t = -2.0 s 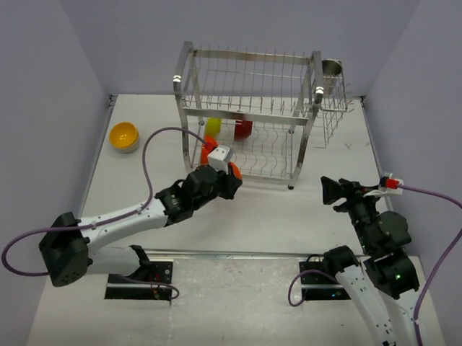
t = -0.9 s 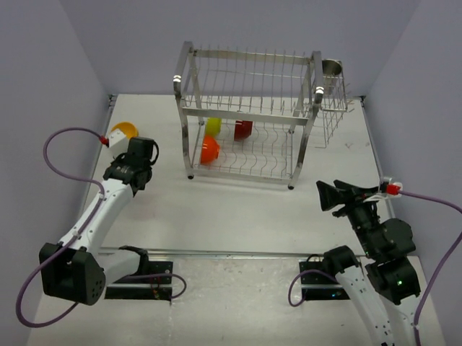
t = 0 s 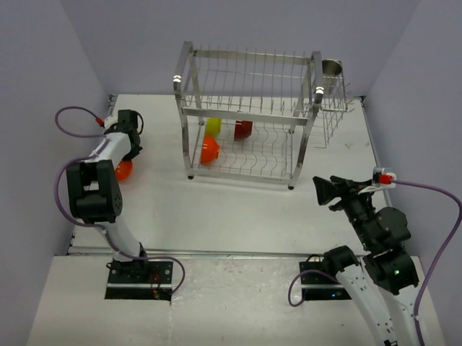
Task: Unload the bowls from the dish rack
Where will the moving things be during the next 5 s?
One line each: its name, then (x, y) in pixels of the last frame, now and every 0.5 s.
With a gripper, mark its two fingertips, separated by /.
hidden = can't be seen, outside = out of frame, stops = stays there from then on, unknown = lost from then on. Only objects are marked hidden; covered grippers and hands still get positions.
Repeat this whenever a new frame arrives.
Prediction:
orange bowl: (209, 150) (209, 150) (209, 150) (209, 150) (209, 150) (209, 150) (209, 150) (209, 150) (210, 150) (215, 152) (219, 153)
metal dish rack: (253, 117) (253, 117) (253, 117) (253, 117) (253, 117) (253, 117) (253, 117) (253, 117) (253, 117) (259, 116) (263, 115)
robot's left gripper: (127, 159)/(127, 159) (123, 160)/(124, 160) (119, 163)/(124, 159) (118, 151)/(125, 146) (125, 139)/(125, 139) (144, 147)/(144, 147) (147, 147)/(147, 147) (150, 146)/(150, 146) (152, 145)/(152, 145) (154, 146)/(154, 146) (159, 150)/(160, 149)
robot's right gripper: (316, 176)/(331, 175) (317, 176)/(332, 175) (317, 175)/(332, 175) (316, 175)/(332, 175) (316, 173)/(316, 173) (280, 170)/(280, 170) (276, 163)/(276, 163) (287, 161)/(287, 161) (292, 162)/(292, 162) (301, 158)/(301, 158) (303, 156)/(303, 156)

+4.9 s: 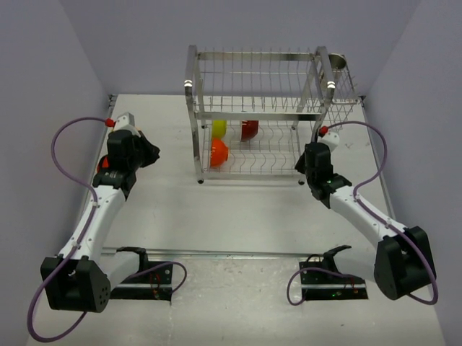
robot's left gripper: (158, 149)/(158, 149) (156, 151)/(159, 150) (163, 159)/(167, 158) (180, 164)/(185, 165) (197, 166)/(201, 168) (190, 165)/(195, 166) (187, 165)/(193, 166) (186, 164)/(191, 165) (202, 174)/(206, 175) (241, 175)/(241, 175) (245, 168)/(246, 168)
robot's right gripper: (303, 157)/(303, 157) (291, 157)/(292, 157) (290, 159)/(302, 161) (297, 163)/(309, 164) (299, 166)/(310, 168) (267, 169)/(278, 169) (247, 169)/(255, 165) (240, 159)/(249, 155) (278, 172)/(278, 172) (325, 167)/(325, 167) (325, 164)/(325, 164)

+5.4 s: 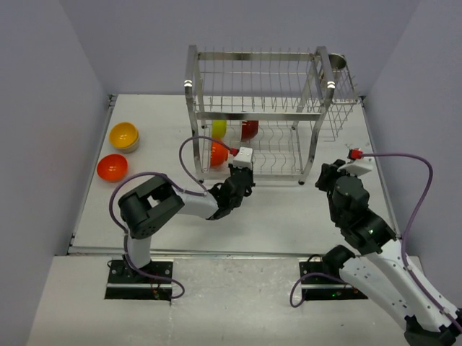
robot's left gripper: (249, 164)/(252, 164) (245, 155)/(248, 156) (193, 150)/(203, 150) (148, 144)/(157, 141) (166, 121)/(169, 118) (187, 105)/(188, 103) (205, 111)/(207, 109) (207, 119)/(209, 116) (210, 127)/(212, 125) (206, 118)/(208, 116) (211, 119)/(212, 117)
robot's right gripper: (325, 164)/(325, 164) (324, 164)/(324, 164) (319, 163)/(324, 164) (314, 163)/(326, 165) (309, 165)/(322, 166) (311, 164)/(324, 166) (312, 166)/(325, 168) stops

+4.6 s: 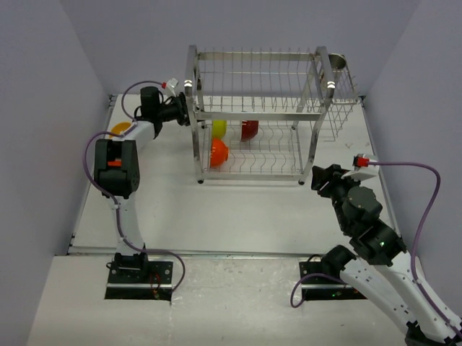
robot's left gripper: (206, 118)/(208, 115) (211, 119)/(213, 117) (215, 121)/(217, 119) (217, 127)/(219, 125) (220, 123)/(220, 123) (221, 124)/(221, 124) (212, 127)/(212, 127) (214, 126)/(214, 126) (214, 124)/(214, 124) (213, 121)/(213, 121) (212, 117)/(212, 117)

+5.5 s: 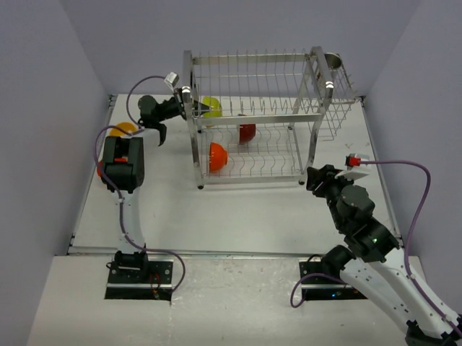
lime green bowl: (211, 111) (198, 116) (179, 124) (153, 132) (118, 159) (112, 168) stops
robot's left gripper: (210, 109)/(210, 109) (198, 112)/(198, 112) (187, 118)/(187, 118) (167, 124)/(167, 124) (126, 155)/(126, 155) (126, 163)/(126, 163) (126, 161)/(126, 161) (123, 160)/(126, 159) (119, 141)/(125, 139) (152, 139)/(156, 138) (185, 139)/(187, 137)

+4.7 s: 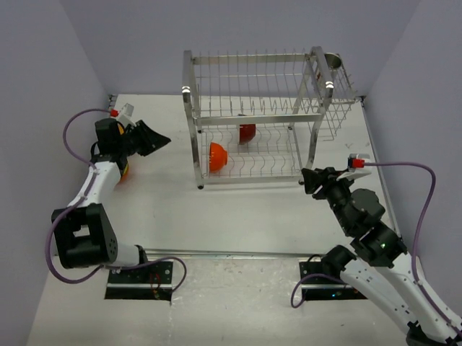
orange bowl: (217, 157) (217, 157) (217, 157) (217, 157) (218, 157) (218, 157) (218, 158) (219, 157) (217, 153) (215, 149) (213, 147)
robot's left gripper: (167, 141)/(169, 139) (197, 138)/(199, 136) (202, 139)/(204, 137) (206, 142)/(207, 139) (214, 143)/(216, 140) (215, 146)/(217, 143) (217, 147)/(219, 145) (219, 148)/(220, 148) (217, 148)/(217, 147) (209, 140)/(209, 140) (209, 135)/(209, 135)

